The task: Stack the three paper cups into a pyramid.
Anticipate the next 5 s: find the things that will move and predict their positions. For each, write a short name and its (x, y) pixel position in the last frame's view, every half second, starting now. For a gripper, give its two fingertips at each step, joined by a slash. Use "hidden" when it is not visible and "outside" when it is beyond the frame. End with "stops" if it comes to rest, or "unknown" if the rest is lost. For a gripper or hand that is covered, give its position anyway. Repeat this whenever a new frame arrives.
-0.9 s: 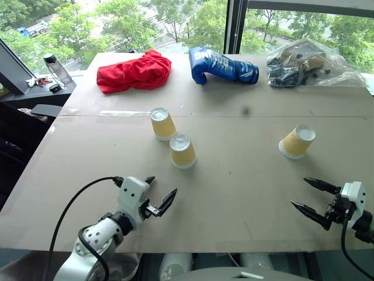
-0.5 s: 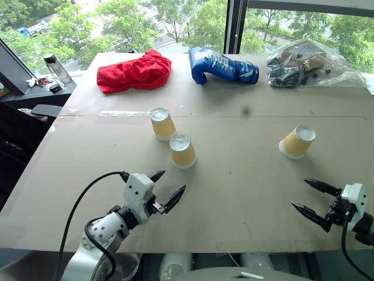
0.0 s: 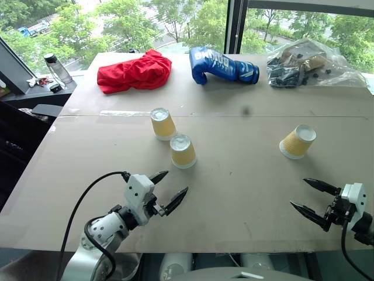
yellow paper cup: (183, 152) (183, 152) (184, 152) (209, 131) (225, 132) (223, 132) (222, 132) (220, 132) (220, 132) (216, 132) (217, 132)
yellow paper cup: (297, 142) (297, 142) (297, 142) (297, 142) (297, 142) (298, 142) (298, 141) (297, 140) (264, 131) (244, 132) (241, 132)
left gripper: (169, 171)/(188, 187) (172, 153)/(194, 166) (175, 140)/(198, 149) (205, 121)/(223, 127) (225, 118)/(241, 132) (223, 116)/(236, 135) (221, 114)/(232, 138) (218, 114)/(227, 141) (192, 119)/(206, 142) (187, 121)/(202, 144) (166, 109)/(189, 125)
right gripper: (303, 179)/(290, 201) (296, 164)/(284, 189) (291, 151)/(279, 179) (293, 149)/(278, 174) (296, 143)/(278, 167) (302, 138)/(284, 156) (309, 134)/(291, 145) (312, 130)/(294, 136) (277, 120)/(260, 129) (254, 120)/(238, 131) (264, 120)/(247, 138)

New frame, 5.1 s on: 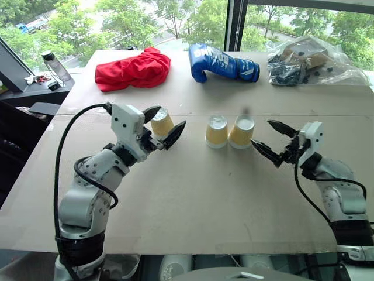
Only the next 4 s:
yellow paper cup: (163, 124) (163, 124) (163, 124) (164, 124) (209, 89) (234, 110) stops
left gripper: (161, 106)/(186, 121) (143, 109)/(169, 119) (148, 109)/(171, 120) (153, 109)/(169, 118) (202, 68)/(217, 81) (236, 89)/(245, 105) (238, 88)/(250, 112) (217, 71)/(231, 99) (158, 157)/(175, 170)
right gripper: (267, 121)/(251, 139) (272, 126)/(261, 156) (276, 126)/(262, 154) (277, 128)/(264, 156) (290, 127)/(275, 153) (292, 129)/(273, 153) (292, 132)/(273, 156) (294, 137)/(276, 159) (293, 157)/(279, 177)

